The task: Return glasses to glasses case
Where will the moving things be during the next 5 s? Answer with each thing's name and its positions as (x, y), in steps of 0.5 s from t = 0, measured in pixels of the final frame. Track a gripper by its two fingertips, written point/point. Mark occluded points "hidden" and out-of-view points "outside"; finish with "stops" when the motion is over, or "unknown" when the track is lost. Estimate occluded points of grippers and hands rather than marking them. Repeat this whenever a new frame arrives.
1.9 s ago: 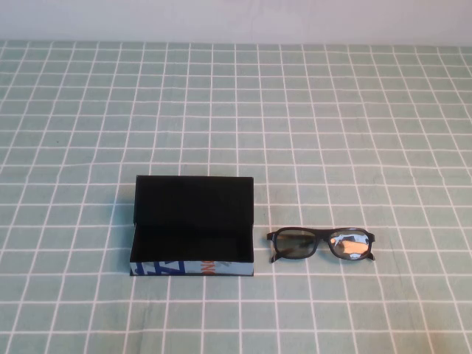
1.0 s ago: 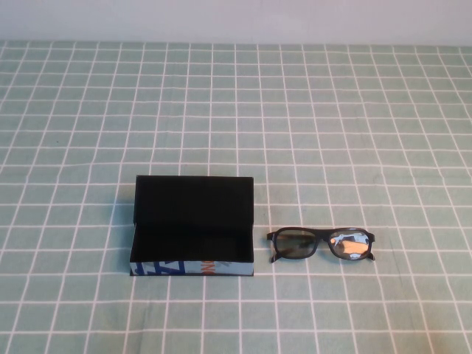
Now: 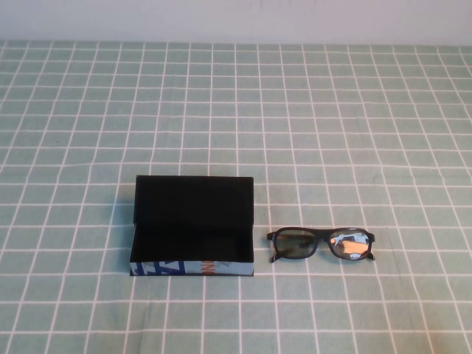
robot's right gripper: outside outside outside outside outside outside outside (456, 109)/(456, 109) (351, 187)/(352, 183) (327, 237)/(333, 218) (319, 250)/(324, 233)

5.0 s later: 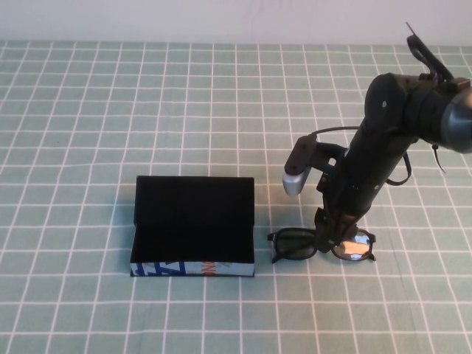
black sunglasses: (322, 244) (314, 211) (231, 148) (196, 214) (192, 231) (194, 243) (196, 250) (197, 254) (197, 254) (196, 251) (196, 249)
robot's left gripper: outside outside outside outside outside outside outside (97, 274)/(97, 274) (193, 275)/(193, 275) (200, 275)/(200, 275) (199, 278)/(199, 278)
robot's right gripper: (319, 250)/(324, 233) (311, 214)/(311, 212) (235, 140)/(236, 139) (179, 220)/(179, 218) (193, 232)/(193, 230) (192, 235)/(193, 228) (182, 197)/(182, 196) (210, 145)/(210, 145) (221, 146)/(221, 146) (219, 171)/(219, 171) (204, 187)/(204, 187)

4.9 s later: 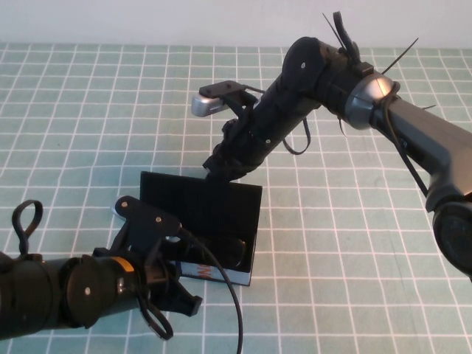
black and blue glasses case: (196, 228) (194, 235) (192, 242) stops
robot's left gripper: (199, 278)/(199, 278) (199, 276)/(199, 276) (199, 276)/(199, 276) (200, 307)/(200, 307) (31, 213)/(31, 213) outside (2, 262)/(2, 262) (66, 250)/(66, 250) (67, 250)/(67, 250) outside outside
robot's right gripper: (211, 186)/(211, 185) (190, 189)/(190, 189) (180, 225)/(180, 225) (182, 231)/(182, 231) (232, 135)/(232, 135) (312, 38)/(312, 38) (454, 152)/(454, 152) outside outside outside outside

